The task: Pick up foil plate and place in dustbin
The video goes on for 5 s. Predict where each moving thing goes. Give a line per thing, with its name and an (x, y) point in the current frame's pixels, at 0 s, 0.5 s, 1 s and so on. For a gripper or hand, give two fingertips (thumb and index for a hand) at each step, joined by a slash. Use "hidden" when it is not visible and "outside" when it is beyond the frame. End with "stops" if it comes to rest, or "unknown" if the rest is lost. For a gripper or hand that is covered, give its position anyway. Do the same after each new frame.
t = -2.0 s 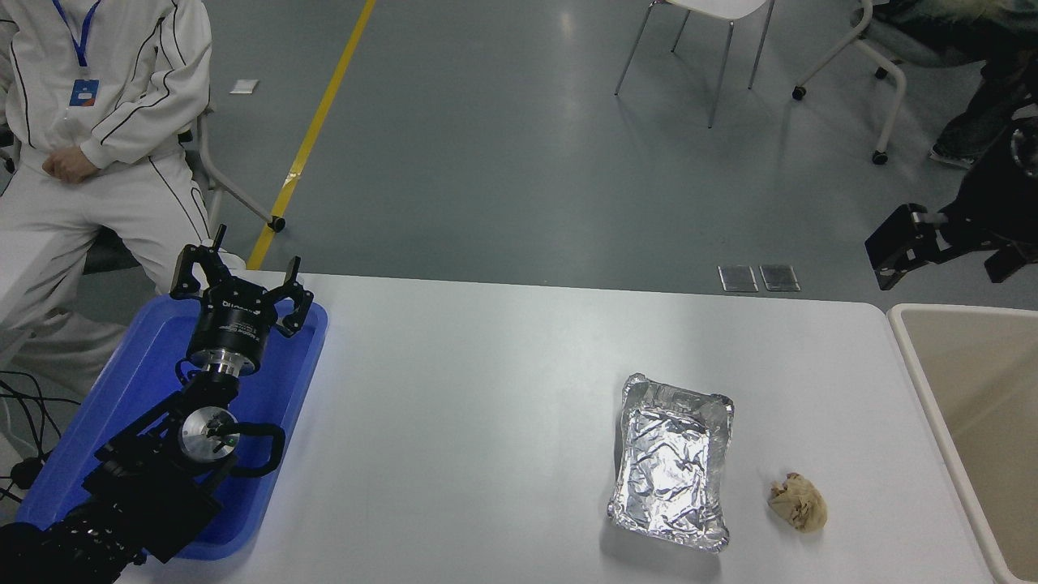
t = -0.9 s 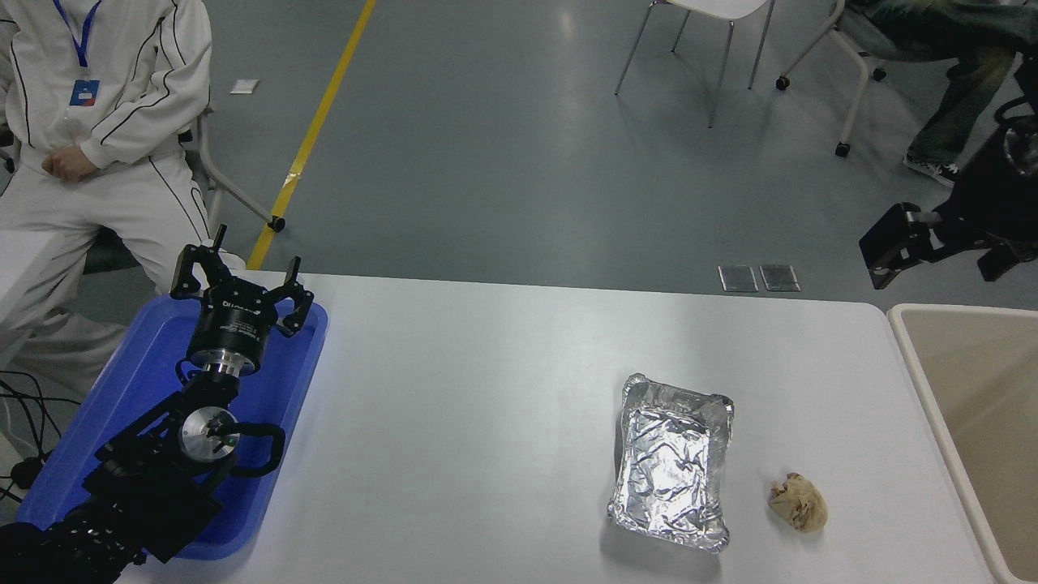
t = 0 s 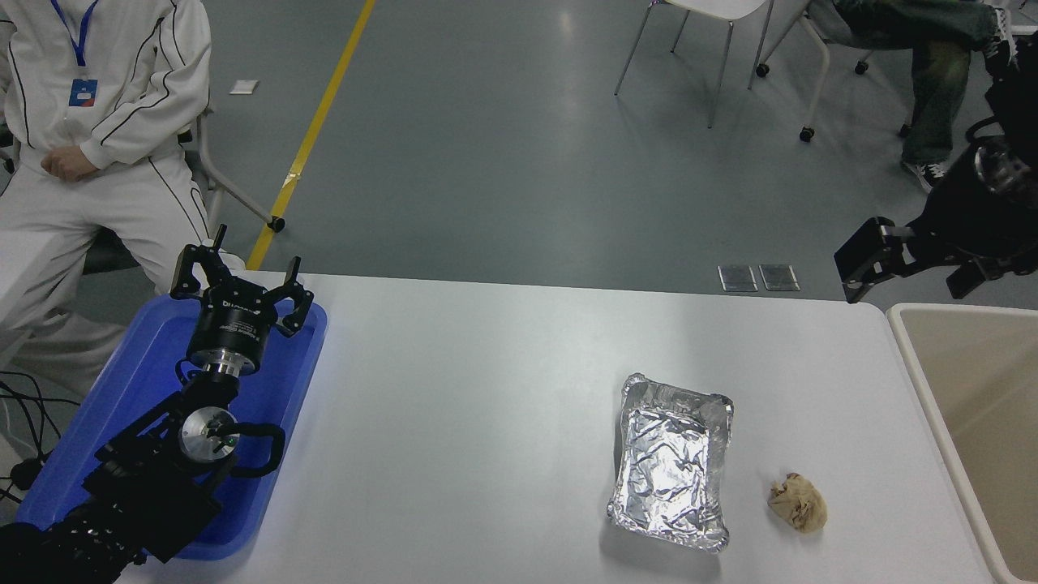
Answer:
aluminium foil tray: (671, 461) (671, 461) (671, 461) (671, 461) (671, 461) (671, 461) (666, 463) (661, 464) (679, 436) (714, 395) (739, 339)
left hand: (55, 161)/(63, 174) (55, 161)/(63, 174) (60, 162)/(67, 175) (65, 168)/(68, 184) (69, 171)/(63, 194) (76, 166)/(70, 188) (81, 178)/(75, 199) (88, 189)/(81, 210) (64, 188)/(60, 209) (49, 189)/(51, 210) (49, 193)/(53, 213)
right hand: (50, 152)/(42, 165) (50, 152)/(42, 165) (55, 154)/(47, 167) (63, 161)/(53, 177) (70, 164)/(59, 183) (78, 159)/(73, 180) (81, 171)/(75, 190) (87, 181)/(77, 201) (65, 183)/(52, 201) (54, 183)/(38, 202) (60, 188)/(49, 211)
robot's right gripper: (852, 295)/(949, 292) (769, 328)/(849, 335) (721, 389)/(791, 400) (709, 437)/(775, 449) (699, 460)/(756, 475) (695, 479)/(729, 490) (702, 501)/(702, 501) (700, 503)/(700, 503) (723, 470)/(723, 470) (765, 436)/(765, 436) (790, 365)/(790, 365)

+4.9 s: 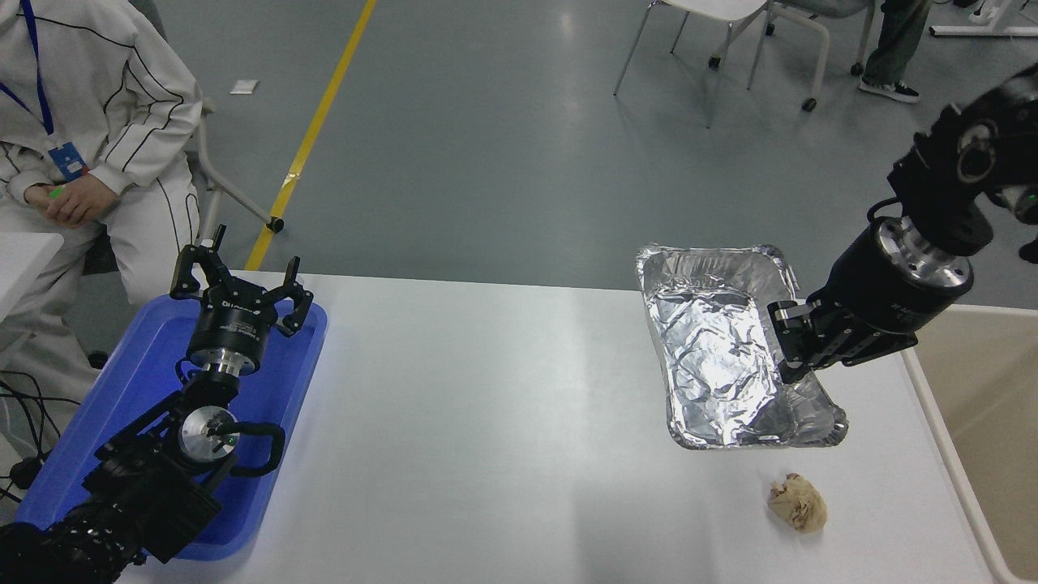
aluminium foil tray: (733, 349) (762, 299) (851, 294) (955, 313) (1021, 339) (1017, 368) (1020, 394) (1019, 411) (1020, 422) (1020, 423) hidden
green and yellow puzzle cube: (57, 196) (60, 204) (60, 211) (63, 215) (64, 211) (65, 211) (57, 203) (44, 187) (37, 173) stops
left hand: (49, 193)/(54, 213) (52, 191)/(52, 214) (52, 195)/(50, 224) (53, 201)/(50, 226) (54, 196)/(58, 223) (57, 198)/(58, 227) (49, 190)/(49, 219) (36, 169)/(38, 203) (29, 160)/(31, 190) stops
right hand: (60, 188)/(47, 209) (62, 190)/(57, 217) (54, 196)/(66, 224) (59, 200)/(73, 226) (60, 195)/(75, 220) (58, 196)/(76, 222) (55, 187)/(65, 217) (38, 169)/(48, 200) (35, 157)/(35, 185) stops
robot's right gripper: (788, 381)/(788, 381) (815, 330)/(815, 330) (900, 326)/(900, 326) outside outside outside outside outside outside outside outside

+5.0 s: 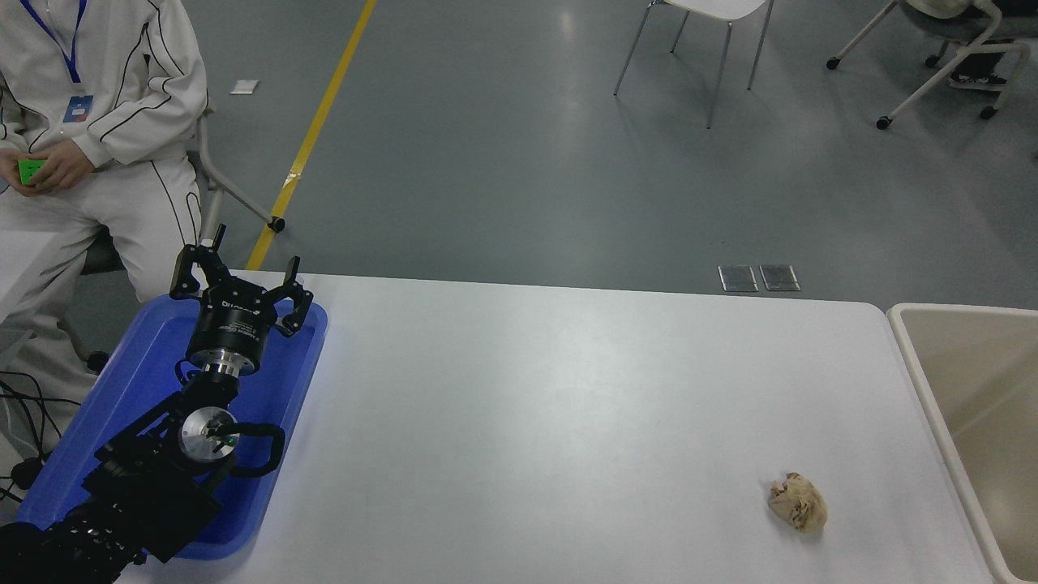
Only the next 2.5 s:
robot's right gripper: outside outside (1025, 390)/outside (955, 383)/outside (888, 361)/(987, 371) (867, 304)/(969, 305)

